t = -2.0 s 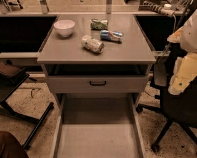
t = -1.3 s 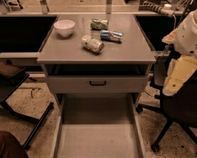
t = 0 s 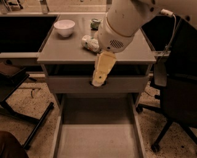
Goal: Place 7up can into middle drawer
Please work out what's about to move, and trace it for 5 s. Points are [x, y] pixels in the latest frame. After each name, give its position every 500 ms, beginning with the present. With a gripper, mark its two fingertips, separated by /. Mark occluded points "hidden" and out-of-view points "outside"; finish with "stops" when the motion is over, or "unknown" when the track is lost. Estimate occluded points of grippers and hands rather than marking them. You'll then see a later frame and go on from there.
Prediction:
white and green 7up can: [93, 44] [93, 44] [93, 44] [93, 44] [93, 44] [94, 43] [95, 41] stops
robot gripper with yellow fingers: [97, 84]/[95, 36] [89, 74]/[90, 32] [81, 65]/[85, 27] [80, 61]/[84, 25] [83, 57]/[87, 26] [82, 56]/[88, 26] [82, 55]/[88, 27] [83, 54]/[89, 26] [85, 52]/[95, 27] [87, 51]/[103, 29] [88, 52]/[108, 31]

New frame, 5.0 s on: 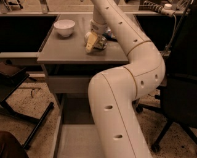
white and green 7up can: [96, 40] [96, 40] [96, 40] [96, 40] [98, 39] [102, 36] [111, 34] [121, 37] [130, 41] [137, 43] [143, 49]
robot gripper with yellow fingers: [88, 52]/[108, 31] [91, 52]/[110, 33] [94, 52]/[111, 34] [97, 51]/[112, 36] [101, 48]/[108, 39] [106, 45]/[112, 37] [116, 44]/[121, 36] [126, 48]/[130, 39] [136, 51]/[139, 41] [144, 54]/[147, 44] [151, 61]/[153, 50]

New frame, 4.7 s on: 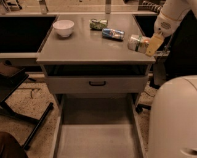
white and green 7up can: [141, 44] [144, 51] [134, 64] [132, 68] [131, 80] [124, 101] [119, 113] [116, 119] [112, 122] [105, 125] [101, 126]
robot gripper with yellow fingers: [149, 56]/[151, 45] [152, 64]/[153, 53] [142, 77]/[143, 65] [140, 81]/[142, 69] [138, 93]/[140, 82] [130, 113]/[132, 102] [125, 125]/[127, 115] [121, 131]/[124, 121] [116, 134]/[119, 124] [107, 138]/[111, 127] [102, 138]/[106, 128]

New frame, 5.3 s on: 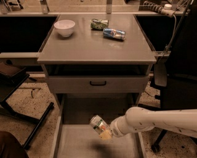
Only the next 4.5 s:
white and green 7up can: [101, 126] [95, 124] [92, 124] [91, 125] [91, 127] [88, 130] stops
robot gripper with yellow fingers: [102, 138]/[106, 128] [96, 136]/[100, 126] [93, 135]/[97, 126] [92, 136]/[96, 127] [93, 138]/[97, 129] [90, 140]/[94, 132] stops

